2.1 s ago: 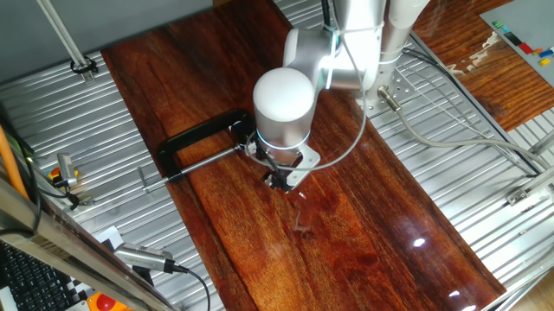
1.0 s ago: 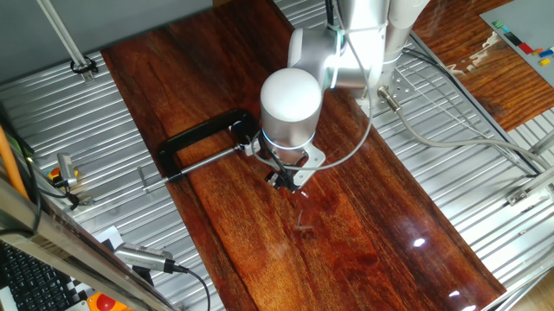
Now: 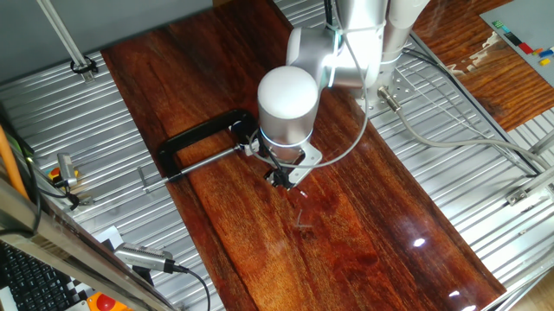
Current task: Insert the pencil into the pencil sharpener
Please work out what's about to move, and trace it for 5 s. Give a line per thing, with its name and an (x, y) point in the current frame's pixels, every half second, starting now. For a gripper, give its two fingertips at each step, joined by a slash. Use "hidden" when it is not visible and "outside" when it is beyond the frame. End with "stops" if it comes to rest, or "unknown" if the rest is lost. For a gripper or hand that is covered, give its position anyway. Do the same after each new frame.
thin red pencil: (289, 182) (289, 181) (288, 180) (288, 180) (285, 179) (282, 177) (280, 176) stops
gripper: (287, 177)/(285, 178) (287, 176)/(286, 177) (287, 176)/(286, 177) (286, 175)/(285, 177) (284, 175)/(283, 176) (281, 173)/(279, 175) (278, 172)/(277, 173) stops

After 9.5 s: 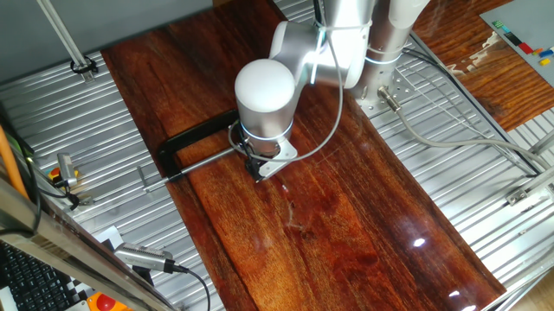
thin red pencil: (274, 172) (273, 169) (271, 167) (270, 165) (267, 162) stops
gripper: (271, 169)/(270, 170) (271, 167)/(269, 169) (269, 164)/(267, 165) (266, 161)/(265, 162) (264, 159)/(263, 160) (263, 158)/(262, 159) (263, 159)/(261, 160) (265, 159)/(258, 165) (274, 153)/(257, 166) (281, 156)/(265, 167) (276, 165)/(275, 165)

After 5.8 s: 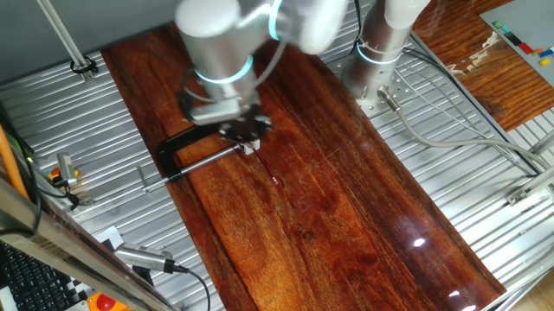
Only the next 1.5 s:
gripper: (251, 145)/(251, 145) (237, 139)/(237, 139) (225, 128)/(225, 128) (211, 118)/(211, 118)

